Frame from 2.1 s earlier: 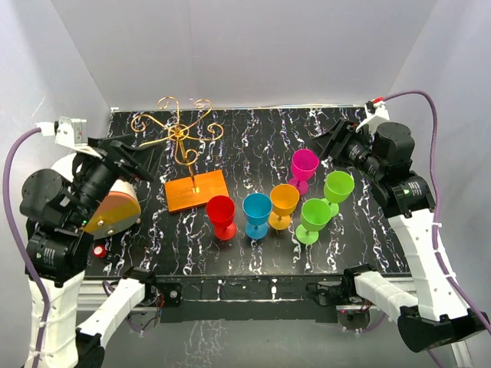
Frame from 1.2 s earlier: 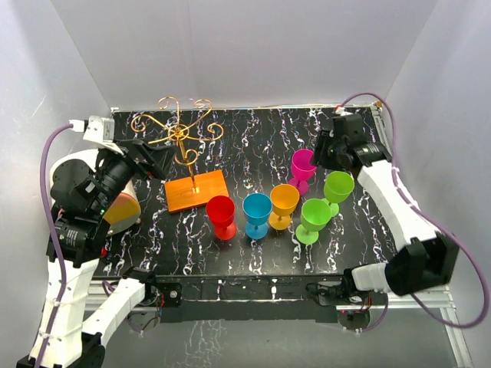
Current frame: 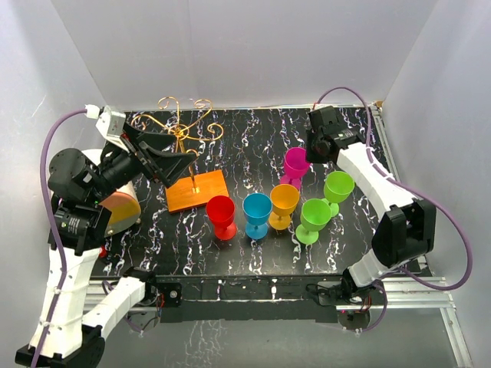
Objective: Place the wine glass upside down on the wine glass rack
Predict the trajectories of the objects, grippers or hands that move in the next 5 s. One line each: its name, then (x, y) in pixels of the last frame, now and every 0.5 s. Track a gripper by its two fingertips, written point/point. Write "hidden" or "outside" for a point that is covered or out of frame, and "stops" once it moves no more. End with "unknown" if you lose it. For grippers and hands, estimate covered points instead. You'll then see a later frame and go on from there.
pink wine glass: (295, 166) (298, 144) (309, 119) (324, 95) (309, 101) (300, 106) (292, 109) (278, 118) (263, 121) (258, 117) (261, 113)
robot's left gripper: (176, 136)/(196, 152) (196, 125)/(206, 134) (243, 129)/(248, 119) (271, 119)/(273, 98) (285, 106)/(284, 86) (277, 93)/(277, 88) (274, 87)/(274, 86) (261, 90)/(262, 90) (259, 102)/(261, 103) (263, 106)/(265, 108) (270, 98)/(272, 100)
robot's right gripper: (310, 160)/(311, 160) (315, 143)/(316, 143) (337, 120)/(338, 121) (351, 106)/(351, 106) (335, 110)/(336, 110) (318, 117)/(319, 118) (314, 121)/(318, 123) (323, 150)/(335, 152) (312, 124)/(322, 128) (284, 93)/(284, 105) (285, 69)/(282, 79)

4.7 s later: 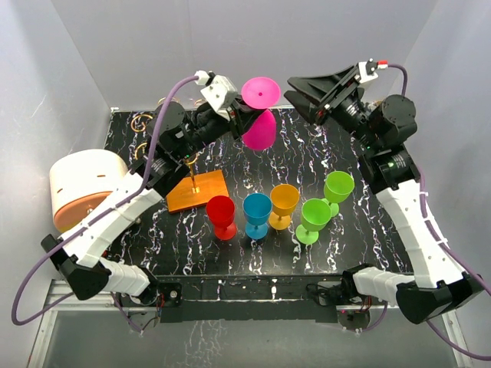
pink wine glass: (259, 114) (262, 112) (260, 107) (259, 106) (263, 104) (271, 107) (266, 115) (245, 108) (218, 107) (202, 110) (196, 116)
robot's left gripper: (265, 101)/(267, 104) (270, 99)/(272, 101) (267, 92)/(269, 95) (268, 93)/(271, 95) (256, 93)/(281, 113) (249, 121)/(266, 116) (254, 122)/(264, 112) (220, 109)/(235, 98) (146, 105)/(179, 99) (135, 135)/(171, 132) (137, 144)/(169, 140)
robot's right gripper: (290, 79)/(286, 91) (286, 71)/(285, 83) (288, 74)/(289, 84) (275, 82)/(275, 84) (278, 79)/(278, 80) (285, 92)/(285, 93) (282, 101)/(282, 102) (256, 87)/(256, 88) (218, 83)/(219, 84) (203, 89)/(203, 90) (197, 94)/(197, 95)

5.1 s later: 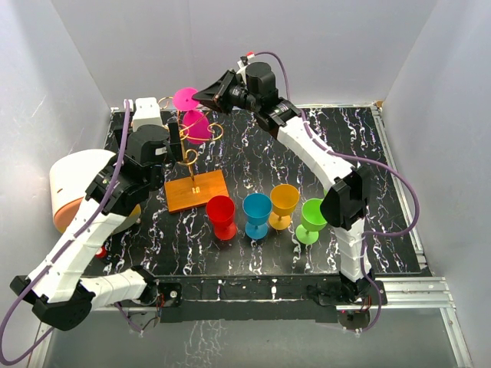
pink wine glass: (194, 118) (202, 126) (210, 114) (212, 114) (213, 121) (206, 123) stops
robot's left gripper: (137, 144)/(169, 140) (135, 144)/(168, 139) (133, 141)/(165, 136) (135, 141)/(168, 135) (136, 140)/(170, 135) (138, 140)/(172, 135) (158, 140)/(191, 141) (185, 162)/(210, 170) (195, 200)/(210, 199) (198, 205)/(211, 201) (195, 201)/(209, 196)
robot's right gripper: (195, 97)/(195, 97) (201, 105)/(202, 105) (211, 95)/(212, 95) (209, 95)/(209, 96) (208, 94)/(211, 98) (206, 93)/(215, 102) (227, 98)/(238, 106) (272, 134)/(288, 136) (276, 155)/(292, 157) stops

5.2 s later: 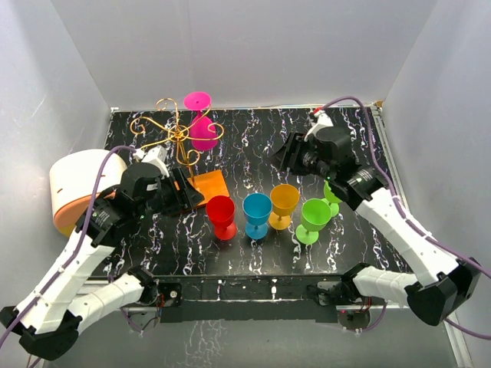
red wine glass: (222, 216) (222, 216) (221, 216) (223, 205) (232, 191) (260, 167) (280, 147) (272, 131) (261, 124) (258, 124) (252, 126)
robot's left gripper: (189, 201)/(203, 197) (181, 204)/(196, 202) (176, 199)/(193, 198) (173, 193)/(191, 193) (179, 184)/(199, 184) (203, 167)/(219, 164) (227, 150)/(238, 139) (244, 131)/(247, 112) (240, 120)/(237, 107) (238, 109)/(234, 101) (237, 104)/(236, 103)
robot's right gripper: (269, 159)/(281, 161) (224, 203)/(237, 198) (224, 206)/(231, 202) (230, 200)/(231, 199) (248, 185)/(249, 184) (283, 165)/(285, 165) (310, 152)/(311, 152) (304, 132)/(305, 132) (290, 127)/(291, 127) (287, 129)/(288, 129) (277, 137)/(278, 137)

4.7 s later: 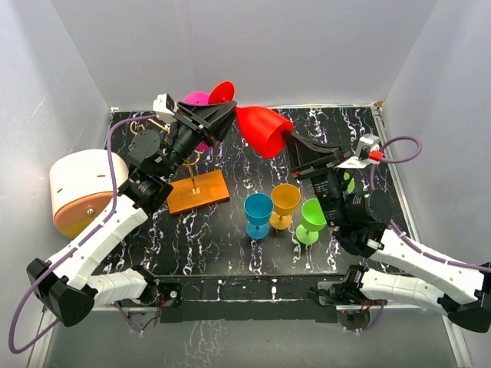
red wine glass: (256, 124) (249, 128) (241, 132) (224, 160) (216, 186) (215, 188) (215, 185) (214, 185) (213, 185) (214, 186) (214, 174)
robot's left gripper: (237, 107)/(235, 102) (240, 106)/(239, 104) (229, 103)/(229, 102) (223, 134)/(224, 134) (221, 172)/(222, 174) (224, 178)/(225, 180) (221, 175)/(222, 177) (221, 175)/(222, 177) (220, 175)/(222, 177) (222, 176)/(223, 178) (211, 165)/(227, 192)
robot's right gripper: (285, 130)/(286, 130) (275, 144)/(281, 141) (289, 165)/(311, 157) (289, 156)/(309, 156) (248, 176)/(263, 178) (234, 179)/(244, 182) (237, 167)/(244, 171) (231, 166)/(233, 170) (238, 159)/(240, 166) (226, 169)/(226, 171) (229, 161)/(229, 162)

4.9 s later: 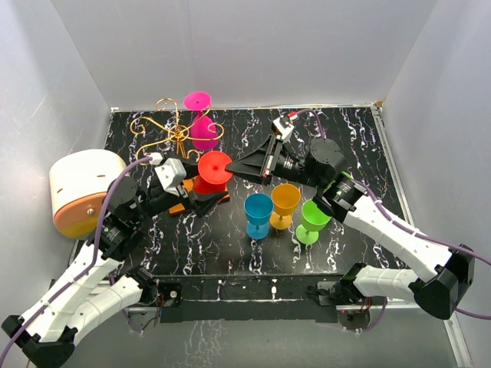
red wine glass: (212, 177) (231, 156) (234, 140) (227, 133) (218, 133) (209, 140) (215, 144) (223, 140) (223, 141) (221, 143) (219, 145)
robot's left gripper: (214, 166)/(227, 190) (197, 161)/(218, 185) (175, 144)/(202, 155) (178, 137)/(200, 136) (157, 140)/(179, 136) (157, 145)/(180, 140) (153, 146)/(178, 141) (142, 143)/(167, 137) (140, 145)/(166, 138) (153, 145)/(181, 144) (188, 154)/(212, 170)
robot's right gripper: (226, 165)/(226, 166) (247, 145)/(247, 146) (242, 123)/(242, 124) (234, 115)/(234, 116) (223, 117)/(224, 118) (212, 124)/(213, 125) (219, 129)/(220, 130) (229, 125)/(229, 126) (223, 121)/(225, 124) (221, 117)/(231, 129) (243, 135)/(256, 143)

